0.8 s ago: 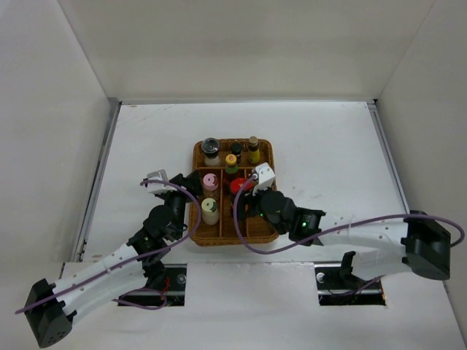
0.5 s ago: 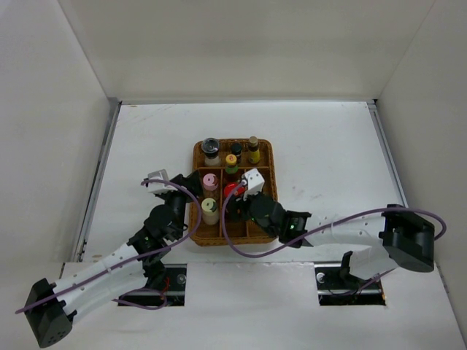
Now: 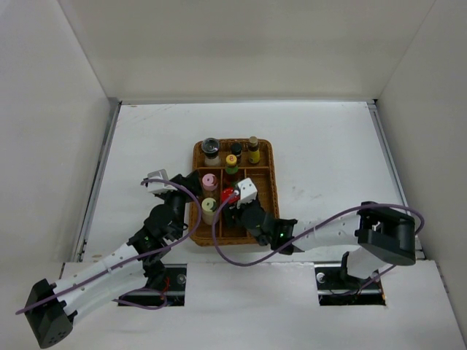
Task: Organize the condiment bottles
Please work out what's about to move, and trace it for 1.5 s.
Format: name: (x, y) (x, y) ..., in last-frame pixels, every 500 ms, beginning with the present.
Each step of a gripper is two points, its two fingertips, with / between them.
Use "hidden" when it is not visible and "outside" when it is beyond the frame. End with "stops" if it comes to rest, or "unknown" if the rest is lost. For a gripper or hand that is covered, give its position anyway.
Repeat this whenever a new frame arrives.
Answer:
robot's right gripper: (222, 206)/(238, 197) (220, 196)/(244, 185) (256, 163)/(282, 159) (291, 160)/(317, 165)

